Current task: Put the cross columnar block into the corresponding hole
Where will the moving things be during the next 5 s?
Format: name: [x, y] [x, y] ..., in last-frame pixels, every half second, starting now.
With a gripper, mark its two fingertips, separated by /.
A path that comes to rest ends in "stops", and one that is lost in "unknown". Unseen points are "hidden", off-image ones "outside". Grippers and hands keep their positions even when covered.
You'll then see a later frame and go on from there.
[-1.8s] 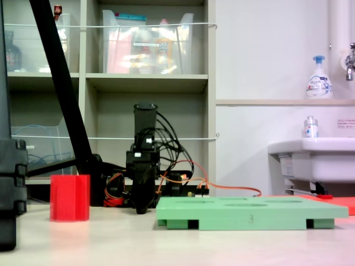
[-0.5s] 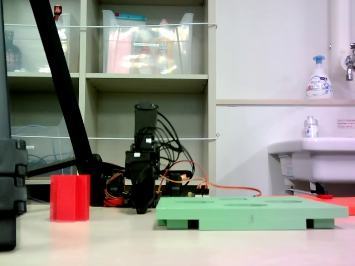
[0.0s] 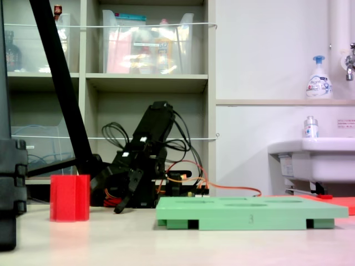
red cross-shaped block: [70, 198] [70, 198] [69, 198] [67, 198] [66, 198] [66, 197] [66, 197] [70, 180] [82, 154] [147, 144] [173, 159]
black robot gripper: [90, 195]/[117, 212] [94, 165]/[124, 171] [70, 170]/[112, 178] [47, 175]/[100, 186] [23, 180]/[88, 194] [33, 186]/[88, 195] [40, 191]/[89, 196] [50, 173]/[95, 179] [68, 145]/[109, 153] [136, 133]/[172, 141] [157, 149]/[197, 156]

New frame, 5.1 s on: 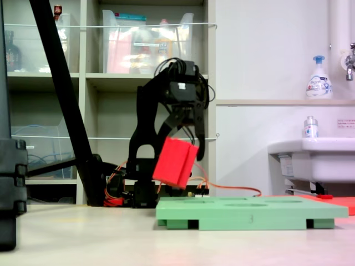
red cross-shaped block: [175, 163] [188, 170] [196, 176] [199, 181] [199, 185] [197, 193] [195, 197] stops
black robot gripper: [159, 154]/[200, 160] [170, 162]/[213, 166] [177, 169]/[221, 172] [180, 174]/[224, 178] [180, 177]/[224, 183] [174, 186]/[222, 190] [157, 191]/[202, 197] [136, 191]/[171, 202] [115, 191]/[139, 207] [112, 195]/[128, 210] [119, 202]/[131, 211]

